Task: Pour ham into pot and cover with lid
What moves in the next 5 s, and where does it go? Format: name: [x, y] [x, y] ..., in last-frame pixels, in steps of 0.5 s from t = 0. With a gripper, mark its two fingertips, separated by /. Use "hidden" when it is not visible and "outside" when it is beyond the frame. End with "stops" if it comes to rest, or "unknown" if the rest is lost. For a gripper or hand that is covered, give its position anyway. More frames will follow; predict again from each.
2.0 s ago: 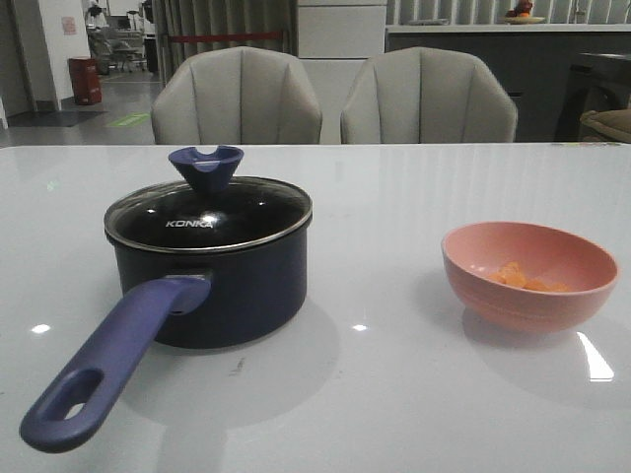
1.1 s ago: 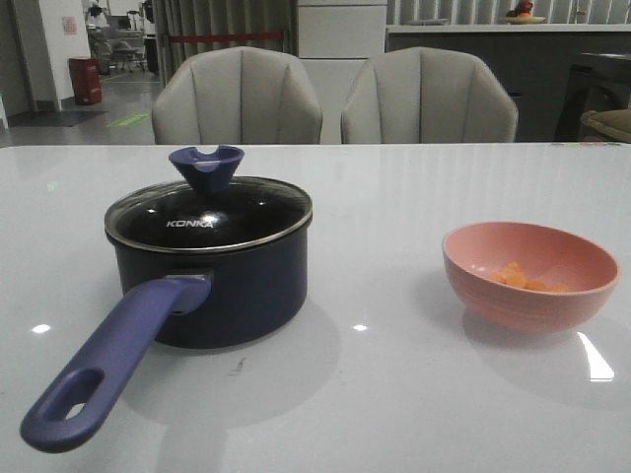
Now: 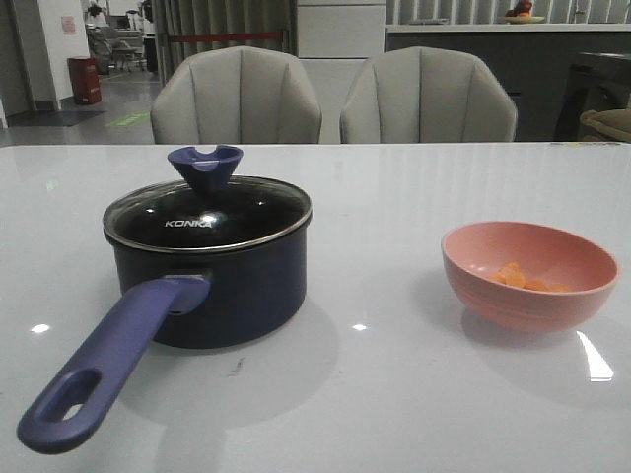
glass lid with blue knob: [208, 207] [208, 207] [208, 207] [208, 207] [208, 207] [208, 207] [208, 207] [208, 207] [209, 207] [212, 200] [171, 184]
left gripper: outside outside outside outside [100, 81]/[205, 79] [137, 126]/[252, 123] [147, 153]/[261, 153] [158, 186]/[270, 184] [164, 191]/[259, 189] [168, 183]/[258, 181] [134, 166]/[209, 164]

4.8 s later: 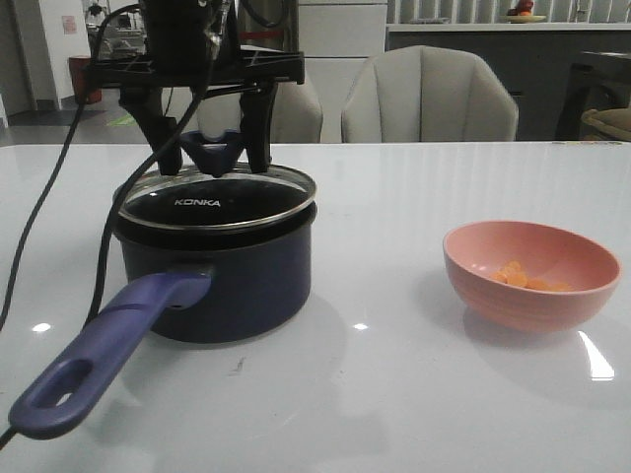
glass lid with blue knob: [215, 190] [112, 175] [10, 162] [1, 244] [0, 280] [0, 289] stops
left gripper: [171, 173]/[260, 171] [85, 156]/[140, 154] [0, 140]/[21, 138] outside outside outside outside outside outside outside outside

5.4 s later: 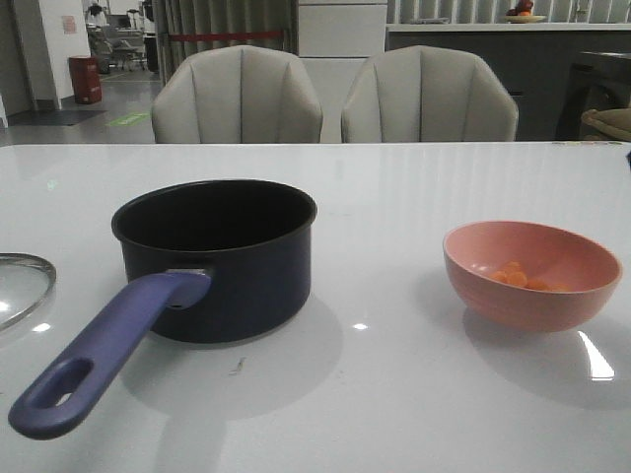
pink bowl: [530, 275] [530, 275] [527, 269] [519, 255] [399, 161] [264, 82] [226, 62] [219, 38] [206, 77] [215, 95] [256, 98]
orange ham slices: [525, 282] [525, 282] [523, 276] [518, 264] [398, 172] [264, 109] [225, 107] [228, 111] hidden hidden hidden
right gripper: outside [570, 237]/[629, 229] [569, 256]/[619, 249] [564, 260]/[599, 255] [446, 166]/[480, 161] [313, 85]/[343, 80] [255, 60]/[282, 58] [244, 58]/[271, 57] [239, 122]/[264, 117] [232, 114]/[258, 111] [287, 99]/[318, 95]

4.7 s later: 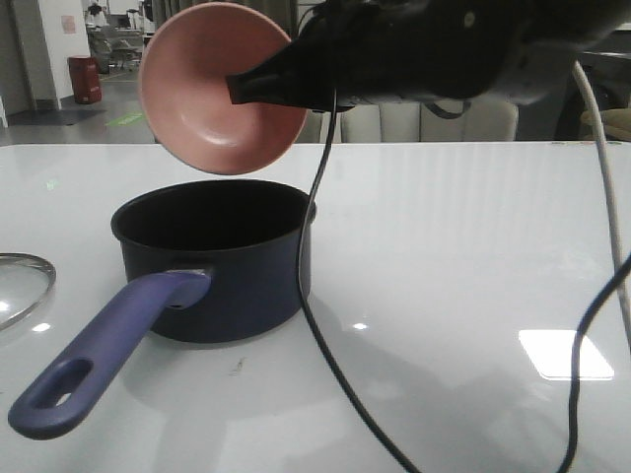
pink bowl: [223, 89] [279, 104] [466, 131] [531, 202] [525, 255] [525, 266] stops
right gripper: [231, 90]/[258, 89] [324, 105]/[355, 100] [507, 135]/[541, 131] [569, 206]/[603, 200] [554, 253]/[600, 248] [557, 191]/[605, 189] [578, 51]/[627, 45] outside outside outside outside

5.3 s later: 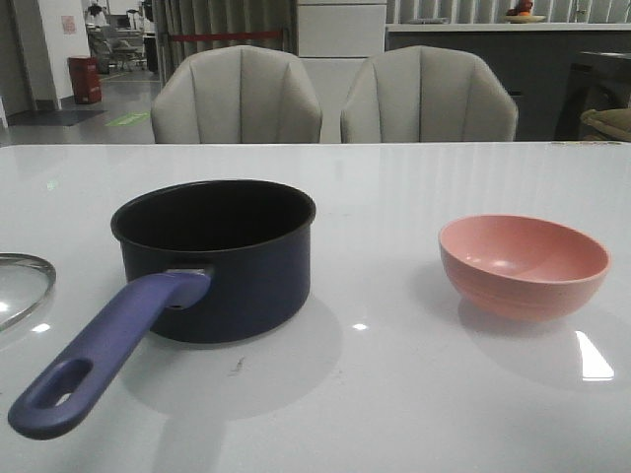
glass lid with blue knob: [0, 289] [0, 289] [0, 289] [0, 289] [0, 289] [0, 289] [0, 282] [0, 244] [23, 178] [85, 141] [157, 140]
left gripper: outside outside [0, 217]/[3, 217] [0, 250]/[3, 251] [0, 256]/[2, 256] [0, 261]/[1, 262] [0, 257]/[0, 258] [0, 220]/[0, 221] [4, 155]/[38, 155] [39, 118]/[122, 118] [113, 116]/[191, 119]

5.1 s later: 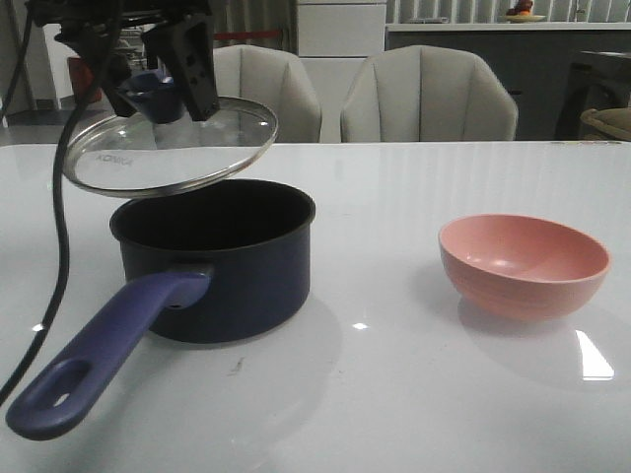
glass lid with blue knob: [170, 140] [199, 163] [209, 181] [212, 196] [212, 204] stops
left gripper: [126, 115]/[204, 119] [159, 134]/[235, 144] [171, 152]/[245, 163] [174, 167]/[248, 178] [173, 171]/[248, 183] outside outside outside outside outside outside

